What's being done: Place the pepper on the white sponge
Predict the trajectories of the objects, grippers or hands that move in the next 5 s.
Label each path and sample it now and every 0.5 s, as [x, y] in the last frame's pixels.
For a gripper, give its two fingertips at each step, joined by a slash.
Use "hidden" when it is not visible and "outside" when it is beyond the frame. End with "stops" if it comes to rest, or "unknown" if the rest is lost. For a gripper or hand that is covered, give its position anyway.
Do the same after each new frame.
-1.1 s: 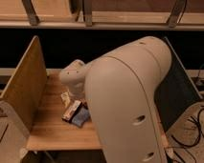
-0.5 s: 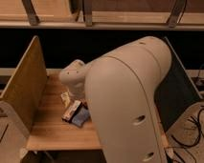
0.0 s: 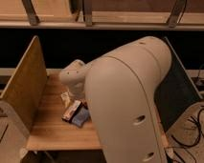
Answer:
robot's right gripper: [69, 108]/[89, 101] [69, 108]/[89, 101] [69, 108]/[89, 100] [77, 102]/[97, 100] [79, 104]/[99, 102] [83, 103]/[102, 103] [86, 105]/[105, 107] [88, 107]/[103, 108] [93, 107]/[97, 107] [93, 101]/[94, 101] [85, 106]/[86, 105]

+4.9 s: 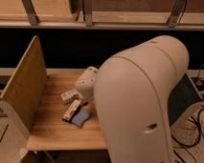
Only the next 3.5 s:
small red pepper: [85, 102] [81, 116] [80, 119] [81, 118] [82, 116] [84, 115] stops
robot's right gripper: [87, 102]/[88, 102] [80, 119]/[82, 119] [81, 120]/[82, 120] [84, 114]/[85, 114] stops

